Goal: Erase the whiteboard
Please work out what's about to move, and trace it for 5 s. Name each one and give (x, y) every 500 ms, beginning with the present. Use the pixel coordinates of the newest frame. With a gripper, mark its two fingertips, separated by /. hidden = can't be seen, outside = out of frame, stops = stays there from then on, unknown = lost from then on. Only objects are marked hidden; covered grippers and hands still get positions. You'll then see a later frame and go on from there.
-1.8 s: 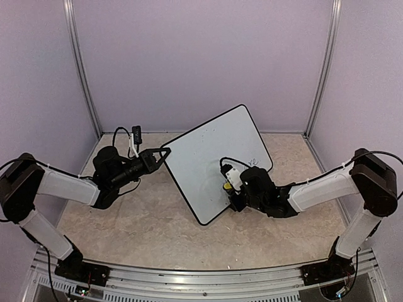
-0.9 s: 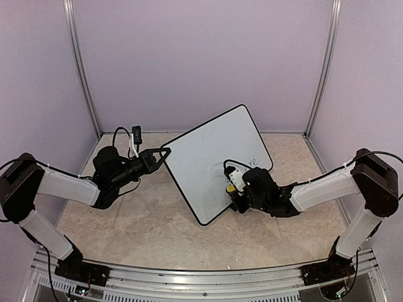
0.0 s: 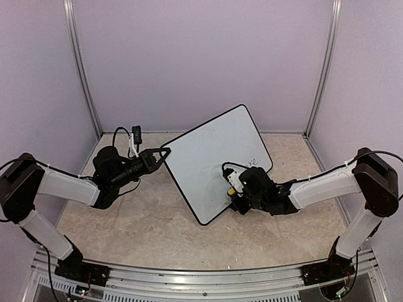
yellow and black eraser: (234, 196) (232, 187) (230, 179) (235, 190) (228, 178) (231, 176) (234, 174) (237, 180) (236, 174) (238, 179) (240, 181)
robot's right gripper: (233, 196)/(237, 192) (232, 194)/(237, 189) (229, 179)/(234, 175) (233, 192)/(238, 188) (224, 177)/(229, 173) (236, 188)/(240, 185) (232, 178)/(237, 175) (234, 180)/(239, 177) (234, 180)/(239, 176) (233, 172)/(237, 169) (239, 186)/(243, 182)

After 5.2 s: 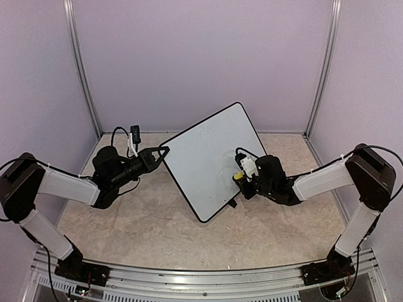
yellow and black eraser: (240, 181) (239, 176) (241, 182) (227, 176) (219, 166) (213, 169) (210, 177) (220, 170) (230, 157) (238, 147) (242, 151)
robot's right gripper: (237, 181)/(242, 178) (235, 176)/(240, 173) (237, 183)/(242, 180) (223, 176)/(228, 173) (215, 163)/(220, 161) (205, 169)/(209, 166) (205, 180)/(210, 177) (217, 171)/(222, 169) (226, 157)/(231, 156) (236, 144)/(240, 144) (239, 150)/(244, 150)

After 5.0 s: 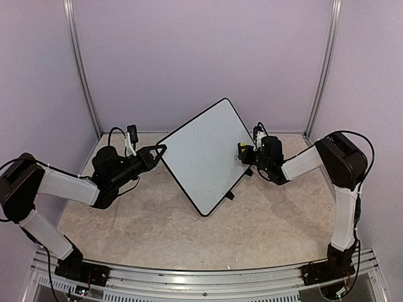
yellow and black eraser: (242, 150) (234, 153) (238, 149) (238, 150) (238, 151) (246, 141) (246, 146) (244, 150) (247, 154) stops
robot's right gripper: (239, 149)/(244, 150) (231, 152)/(235, 152) (237, 145)/(241, 146) (235, 149)/(239, 151) (235, 151)/(240, 153) (244, 138)/(248, 140) (243, 148)/(247, 150) (238, 141)/(243, 143) (240, 142)/(244, 144) (248, 155)/(252, 157) (237, 140)/(241, 142)

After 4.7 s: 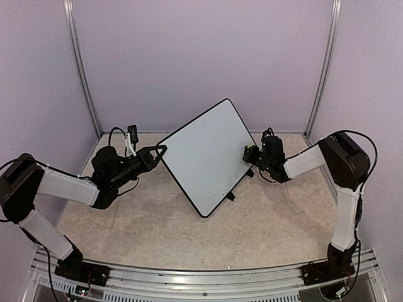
yellow and black eraser: (248, 153) (249, 153) (251, 153) (251, 156) (239, 156) (218, 153) (234, 161) (233, 161) (227, 163) (226, 171) (221, 178)
robot's right gripper: (246, 151)/(250, 153) (241, 141)/(245, 144) (249, 151)/(252, 154) (251, 157)/(255, 160) (236, 154)/(240, 156) (214, 152)/(218, 153) (230, 158)/(233, 160) (234, 161)/(238, 163) (203, 166)/(207, 166) (220, 177)/(225, 177) (214, 177)/(219, 177)

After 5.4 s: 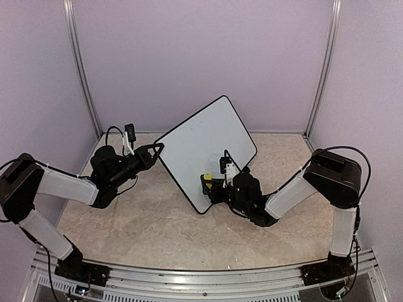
yellow and black eraser: (207, 183) (187, 151) (196, 142) (204, 132) (198, 130) (189, 129) (197, 126) (193, 132) stops
robot's right gripper: (203, 183)/(208, 182) (184, 151)/(189, 150) (186, 132)/(191, 131) (207, 123)/(212, 122) (187, 137)/(192, 134) (189, 129)/(194, 127) (195, 127)/(199, 125) (191, 136)/(195, 133) (190, 131)/(195, 129) (192, 132)/(196, 129) (195, 138)/(200, 136)

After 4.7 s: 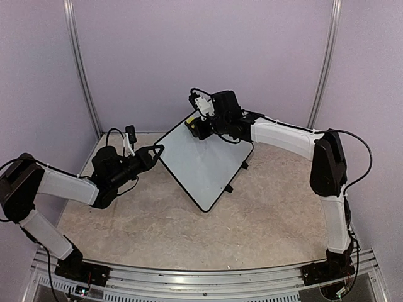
black-framed whiteboard: (205, 152) (205, 152) (205, 152) (205, 152) (206, 153) (209, 154) (215, 158) (221, 162) stops
yellow and black eraser: (192, 126) (196, 132) (200, 131) (204, 127) (207, 127) (217, 140) (241, 145) (270, 147) (278, 166) (283, 185) (285, 183)
robot's left gripper: (162, 147)/(163, 147) (163, 147)/(163, 147) (163, 147)/(163, 147) (163, 147)/(163, 147) (163, 147)/(164, 147) (164, 148)/(165, 148) (172, 153)/(173, 153) stops
robot's right gripper: (189, 128)/(194, 125) (196, 139)/(201, 136) (195, 128)/(200, 126) (205, 132)/(209, 130) (202, 127)/(206, 125) (214, 142)/(218, 139) (241, 147)/(246, 145) (268, 145)/(274, 145) (278, 173)/(284, 173) (279, 181)/(286, 180) (271, 176)/(285, 173)

